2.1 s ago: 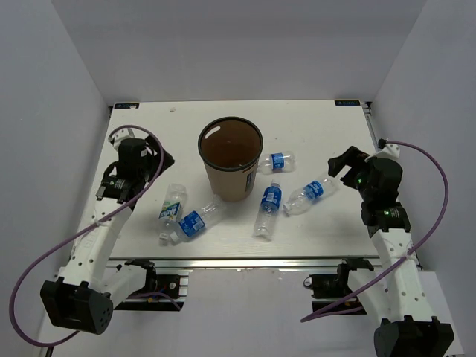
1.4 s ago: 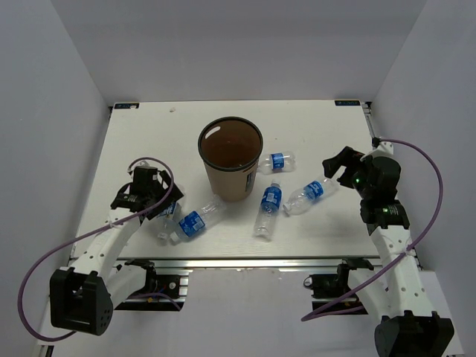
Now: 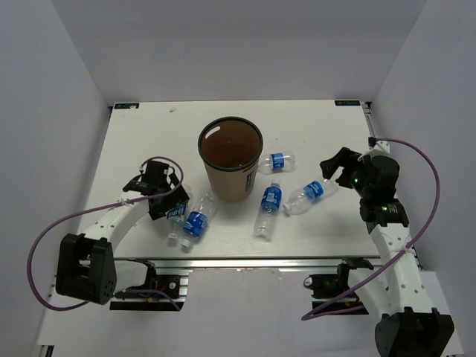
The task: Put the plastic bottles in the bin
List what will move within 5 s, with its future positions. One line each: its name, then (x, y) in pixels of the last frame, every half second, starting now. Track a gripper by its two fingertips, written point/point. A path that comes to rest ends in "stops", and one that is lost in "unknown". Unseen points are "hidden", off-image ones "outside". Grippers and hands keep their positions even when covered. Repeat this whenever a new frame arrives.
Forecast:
clear bottle with green-blue label: (178, 213) (171, 162) (209, 82) (239, 122) (233, 153) stops
clear bottle with blue label: (199, 218) (212, 224) (224, 227) (228, 227) (224, 226) stops
clear bottle with blue label: (310, 194) (310, 194) (310, 194) (310, 194) (310, 194) (311, 195) (316, 196) (302, 144) (267, 125) (229, 151) (229, 150)
robot's left gripper: (166, 213)/(186, 202) (164, 174)/(179, 165) (187, 64)/(204, 59) (230, 116)/(247, 116) (207, 112)/(231, 112) (156, 147)/(180, 135) (154, 187)/(176, 173) (160, 197)/(181, 184) (165, 205)/(186, 193) (171, 206)/(192, 194) (201, 214)/(220, 209)
robot's right gripper: (322, 162)/(343, 168) (321, 163)/(342, 169) (320, 163)/(340, 169) (318, 166)/(339, 171) (319, 173)/(339, 182) (317, 180)/(335, 192) (317, 183)/(331, 193) (319, 120)/(332, 124) (223, 104)/(236, 88) (221, 119)/(244, 100) (277, 152)/(301, 145)

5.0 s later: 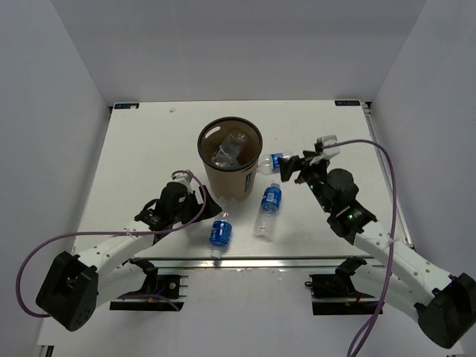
clear bottle with blue label: (222, 226) (225, 228) (216, 222) (192, 161) (232, 144) (232, 147) stops
clear bottle with blue label: (229, 150) (233, 149) (236, 147) (237, 147) (238, 149) (242, 149) stops
clear bottle with blue label: (269, 210) (269, 210) (269, 210) (269, 210) (269, 210) (269, 210) (269, 210) (268, 210) (272, 201) (279, 157) (260, 96)
robot's left gripper: (203, 214)/(221, 210) (219, 215)/(234, 215) (209, 207)/(219, 206) (174, 148)/(184, 144) (217, 93)/(230, 92) (210, 114)/(239, 114) (141, 129)/(168, 116) (146, 170)/(168, 156) stops
robot's right gripper: (278, 156)/(302, 150) (290, 165)/(314, 161) (301, 162)/(326, 161) (303, 162)/(328, 162) (308, 161)/(333, 162) (300, 169)/(325, 169) (280, 183)/(301, 186) (265, 189)/(284, 194) (269, 192)/(272, 194) (294, 131)/(302, 132) (250, 84)/(259, 80)

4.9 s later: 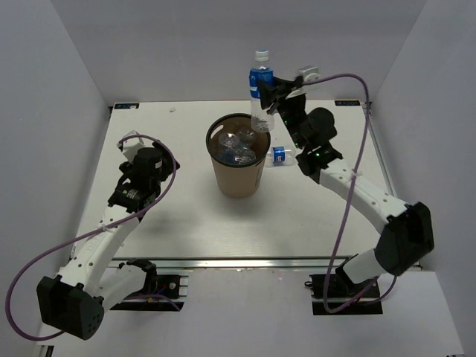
tan bin with black rim: (238, 154) (236, 152) (237, 151) (237, 151) (237, 151) (237, 151) (235, 149) (232, 149) stops
clear bottle with green-blue label: (236, 150) hidden hidden hidden hidden hidden hidden (231, 136) stops
clear bottle with blue label: (230, 147) (224, 144) (225, 141) (224, 141) (223, 141) (223, 140) (223, 139) (220, 138) stops
clear bottle with blue label: (244, 150) (236, 150) (232, 150) (231, 150) (231, 150) (231, 150) (229, 150) (225, 149) stops
clear bottle with blue label: (262, 92) (243, 125) (243, 132) (242, 134) (241, 135) (242, 137) (243, 139) (245, 145) stops
robot's right gripper: (258, 79)/(267, 76) (237, 118)/(245, 112) (234, 134)/(253, 116) (233, 121)/(253, 103) (220, 100)/(232, 87) (229, 108)/(231, 105) (236, 109)/(236, 109) (245, 124)/(245, 124) (230, 99)/(233, 97) (280, 103)/(302, 102) (299, 140)/(317, 153)

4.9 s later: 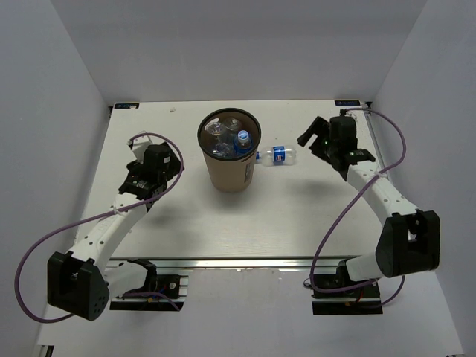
small bottle with blue cap: (277, 155) (277, 155) (277, 155) (275, 156) (284, 144) (264, 84) (236, 102) (238, 108) (233, 112) (228, 115) (234, 125)
robot's right gripper: (299, 139)/(317, 150) (286, 151)/(299, 168) (281, 142)/(292, 160) (283, 148)/(291, 161) (294, 130)/(306, 142) (261, 67)/(282, 67) (224, 94)/(245, 86) (227, 101)/(247, 91) (223, 106)/(241, 95) (217, 111)/(235, 101) (218, 129)/(240, 115)

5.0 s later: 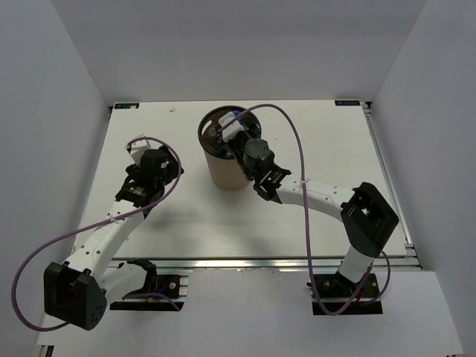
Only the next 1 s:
robot's right gripper: (218, 130)/(240, 115) (218, 113)/(244, 98) (296, 141)/(321, 144)

